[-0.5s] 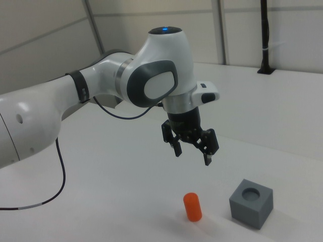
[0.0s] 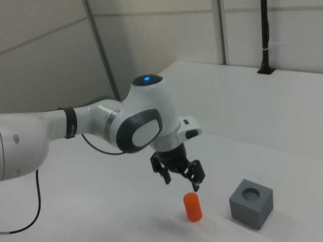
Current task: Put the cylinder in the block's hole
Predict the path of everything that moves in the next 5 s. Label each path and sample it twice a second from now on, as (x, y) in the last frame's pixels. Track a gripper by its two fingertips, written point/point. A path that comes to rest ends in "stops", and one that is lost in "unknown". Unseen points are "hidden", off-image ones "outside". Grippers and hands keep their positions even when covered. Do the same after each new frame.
orange cylinder: (193, 207) (193, 207) (193, 207) (201, 190) (221, 180) (247, 187) (249, 187) stops
gripper: (196, 190)/(170, 184) (201, 200)/(175, 194) (201, 205)/(182, 202) (201, 199)/(187, 197) (235, 164)/(220, 159) (253, 186)/(239, 180) (258, 188)/(241, 180) (244, 170)/(217, 160) (205, 157)/(178, 150) (201, 155)/(175, 150) (198, 159)/(172, 153)

